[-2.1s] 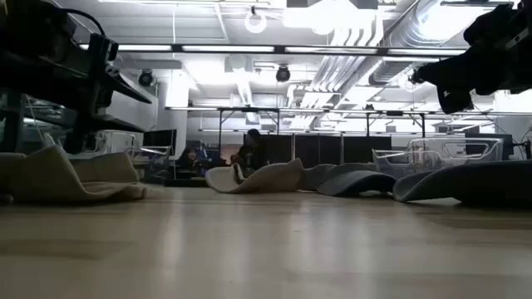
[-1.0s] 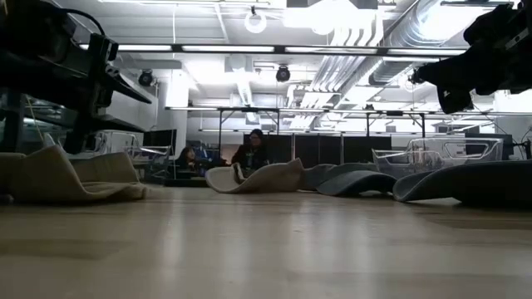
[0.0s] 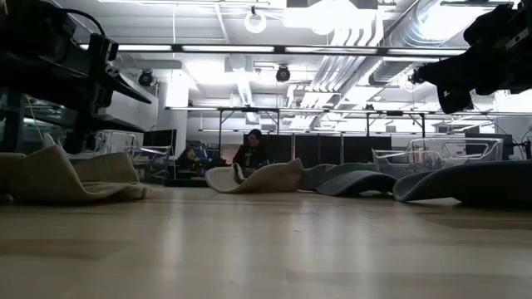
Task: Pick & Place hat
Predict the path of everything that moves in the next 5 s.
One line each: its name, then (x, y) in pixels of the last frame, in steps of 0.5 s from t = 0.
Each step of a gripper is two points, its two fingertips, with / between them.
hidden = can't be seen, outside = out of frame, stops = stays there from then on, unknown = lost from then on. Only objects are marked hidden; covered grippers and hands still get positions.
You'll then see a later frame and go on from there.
robot's left gripper: (146, 127)/(152, 105) (146, 127)/(152, 105) (146, 127)/(152, 105) (147, 126)/(153, 105) (149, 115)/(154, 92) (149, 58)/(148, 34) (137, 52)/(136, 28) (125, 65)/(124, 42) (86, 73)/(64, 56) (52, 82)/outside (66, 123)/outside

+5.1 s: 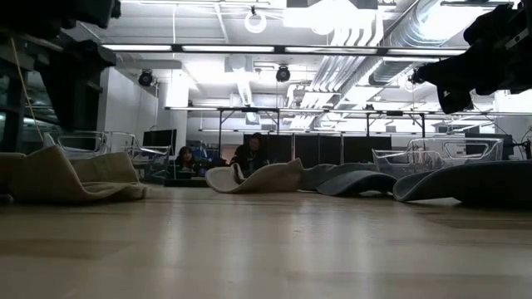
tan baseball cap: (65, 177) (65, 177) (65, 177) (65, 177) (65, 177) (65, 177) (65, 177) (65, 171) (81, 144) (97, 116) (108, 86)
robot's left gripper: (68, 132)/outside (44, 160)/outside (40, 185)/outside (57, 184)/(1, 208) (45, 188)/(16, 201) (32, 194)/(21, 198) (21, 197)/(21, 197) (39, 183)/(39, 183) (75, 148)/(75, 148) (109, 103)/(109, 103) (142, 66)/(142, 66)

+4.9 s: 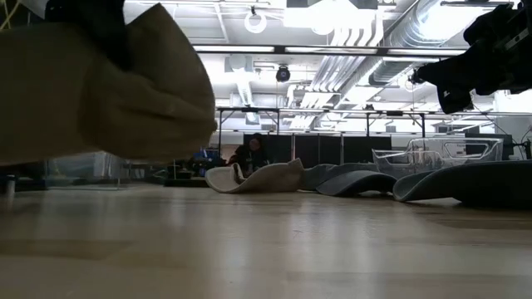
tan baseball cap: (101, 90) (135, 73) (176, 61) (172, 45) (161, 36) (137, 32) (116, 32) (103, 35) (91, 39) (95, 59) (101, 80)
robot's left gripper: (134, 72)/(134, 72) (165, 49)/(165, 49) (187, 24)/(187, 24) outside outside outside (110, 3)/(110, 3) (105, 1)/(105, 1) (96, 12)/(96, 12) (97, 36)/(97, 36) (127, 70)/(127, 70)

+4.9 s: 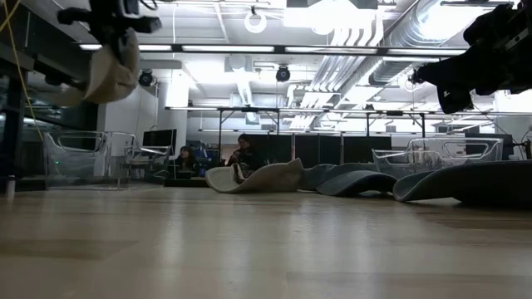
tan baseball cap: (98, 75) (115, 102) (116, 123) (119, 132) (121, 141) (123, 150) (123, 156) (122, 159) (121, 160) (125, 168) (127, 167)
robot's left gripper: (122, 64)/(122, 64) (134, 91)/(134, 91) (137, 112)/(137, 112) (141, 124)/(141, 124) (144, 127)/(144, 127) (149, 141)/(149, 141) (148, 146)/(148, 146) (145, 150)/(145, 150) (145, 151)/(147, 151) (138, 149)/(154, 155) (141, 146)/(157, 152)

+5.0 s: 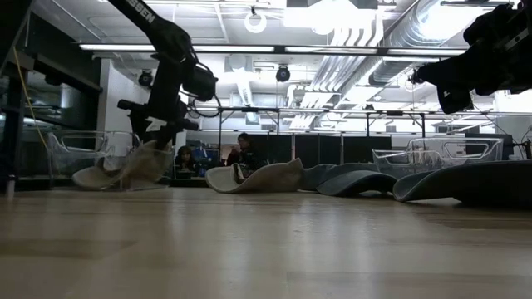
robot's left gripper: (141, 146)/(157, 152) (163, 132)/(180, 134) (189, 129)/(207, 125) (211, 128)/(228, 122) (215, 150)/(235, 147) (226, 162)/(249, 156) (223, 162)/(245, 155) (225, 176)/(247, 169) (231, 174)/(244, 170) (235, 173)/(236, 173) (230, 173)/(230, 173)

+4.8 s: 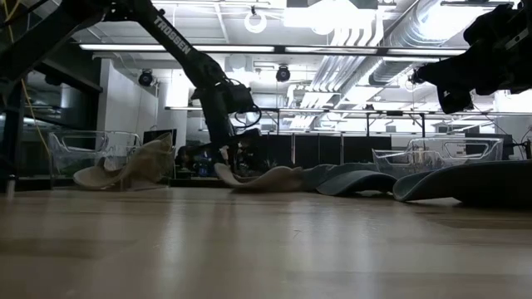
light beige baseball cap: (260, 179) (258, 173) (256, 168) (258, 146) (273, 96) (273, 51) (257, 17) (231, 8) (194, 11) (161, 20) (152, 45)
robot's left gripper: (232, 174)/(232, 174) (229, 171)/(229, 171) (233, 150)/(233, 150) (237, 124)/(237, 124) (247, 84)/(247, 84) (253, 34)/(253, 34) (231, 1)/(231, 1) outside outside outside (125, 24)/(125, 24)

